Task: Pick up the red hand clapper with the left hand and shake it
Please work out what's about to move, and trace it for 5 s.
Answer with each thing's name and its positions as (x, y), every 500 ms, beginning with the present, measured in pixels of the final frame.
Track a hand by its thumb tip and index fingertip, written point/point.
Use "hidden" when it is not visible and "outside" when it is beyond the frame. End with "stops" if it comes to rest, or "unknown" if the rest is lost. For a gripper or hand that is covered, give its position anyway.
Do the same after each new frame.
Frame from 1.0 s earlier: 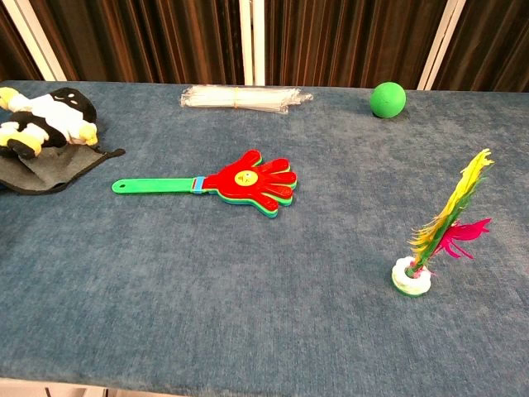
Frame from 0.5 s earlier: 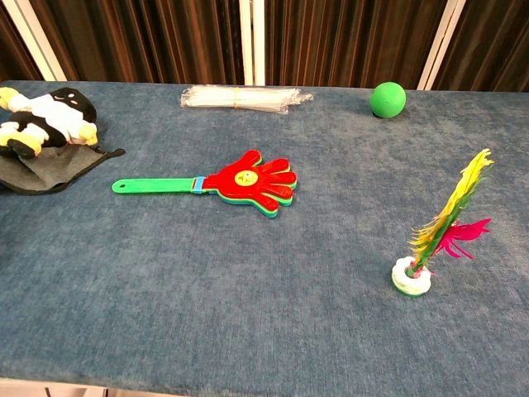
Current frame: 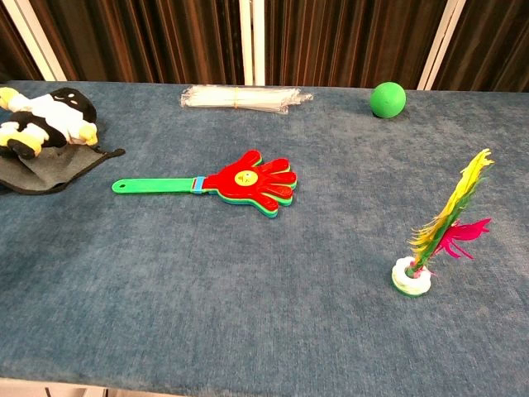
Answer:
red hand clapper with green handle: (217, 184) (217, 184) (217, 184) (217, 184) (217, 184) (216, 184) (215, 179) (213, 164) (210, 155) (205, 121) (203, 118)
left robot hand: outside (116, 205)/(149, 126) (172, 208)/(202, 141) (190, 206)/(213, 157) (200, 203)/(216, 168) (200, 198)/(211, 174) (201, 193)/(208, 172) (201, 177)/(205, 157) (196, 166)/(202, 145) (193, 166)/(202, 114) (192, 162)/(177, 152)

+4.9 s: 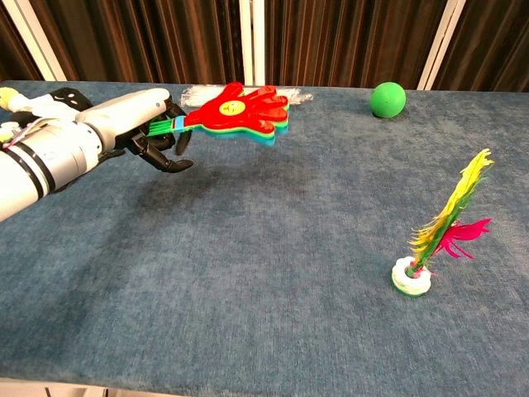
red hand clapper with green handle: (203, 117) (201, 119) (191, 75) (172, 36) (178, 31) (167, 22) (188, 104) (191, 99) (160, 10) (194, 61) (218, 154)
left robot hand: (192, 163)/(179, 153) (192, 156)/(165, 148) (164, 127)/(168, 120) (152, 91)/(157, 88) (156, 88)/(162, 86) (159, 75)/(163, 73) (164, 125)/(168, 119) (168, 125)/(171, 119) (158, 61)/(163, 62) (166, 112)/(171, 109) (181, 157)/(184, 149)

